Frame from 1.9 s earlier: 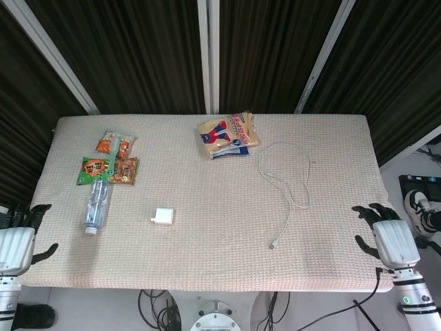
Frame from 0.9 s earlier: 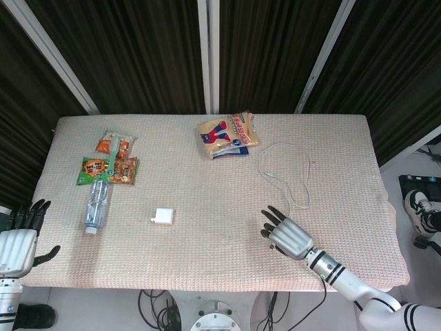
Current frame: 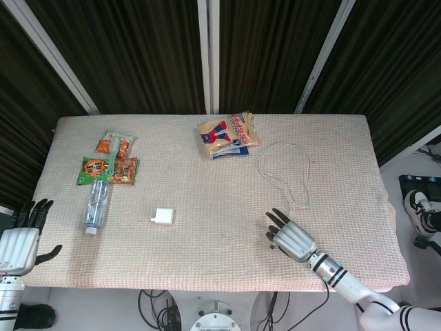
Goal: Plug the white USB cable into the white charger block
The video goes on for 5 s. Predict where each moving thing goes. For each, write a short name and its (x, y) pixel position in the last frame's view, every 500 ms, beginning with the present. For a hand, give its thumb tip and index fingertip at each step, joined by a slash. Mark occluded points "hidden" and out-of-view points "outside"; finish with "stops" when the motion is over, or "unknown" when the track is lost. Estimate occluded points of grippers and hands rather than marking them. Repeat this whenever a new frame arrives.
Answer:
white charger block: (163, 216) (163, 216) (163, 216) (163, 216) (163, 216) (163, 216) (163, 217) (163, 218) (164, 215) (168, 204) (173, 194)
white USB cable: (285, 186) (285, 186) (286, 183) (288, 180) (289, 177) (290, 177) (291, 177) (291, 177) (289, 177) (282, 176) (274, 174)
left robot hand: (61, 246)/(53, 201) (61, 245)/(53, 200) (78, 237)/(78, 192) (112, 230)/(121, 191) (150, 230)/(165, 200) (159, 227)/(172, 205) (164, 227)/(170, 207) (165, 228)/(167, 208) (167, 224)/(167, 204) (172, 213)/(170, 193) (178, 203)/(173, 183)
right robot hand: (278, 247)/(269, 239) (278, 245)/(270, 237) (283, 231)/(277, 225) (290, 214)/(286, 208) (297, 200)/(294, 194) (300, 202)/(297, 196) (301, 204)/(298, 198) (301, 204)/(298, 199) (290, 205)/(287, 200) (257, 204)/(253, 198) (226, 198)/(223, 192)

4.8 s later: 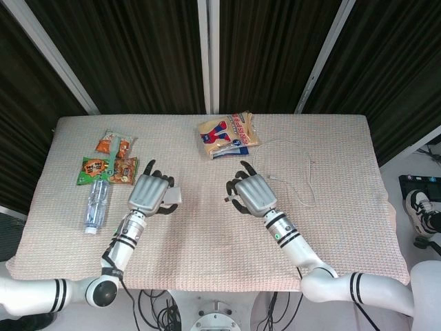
white charger block: (172, 196) (176, 191) (179, 189) (180, 188) (181, 188) (182, 188) (182, 188) (183, 188) (181, 189) (173, 199) (168, 204)
white USB cable: (276, 174) (271, 173) (267, 173) (265, 172) (264, 172) (264, 172) (263, 172) (263, 172) (263, 173) (260, 176) (257, 178)
left robot hand: (176, 205)/(172, 185) (181, 201)/(176, 180) (184, 198)/(179, 177) (185, 198)/(182, 177) (185, 199)/(183, 177) (186, 198)/(184, 176) (187, 197)/(185, 175) (187, 198)/(186, 176) (185, 198)/(183, 176) (177, 207)/(174, 188) (161, 211)/(164, 182)
right robot hand: (233, 200)/(229, 194) (216, 195)/(213, 189) (205, 191)/(202, 185) (199, 190)/(197, 184) (197, 191)/(195, 185) (196, 190)/(194, 184) (195, 190)/(193, 184) (195, 191)/(193, 185) (199, 200)/(193, 172) (226, 201)/(218, 159) (271, 201)/(269, 156)

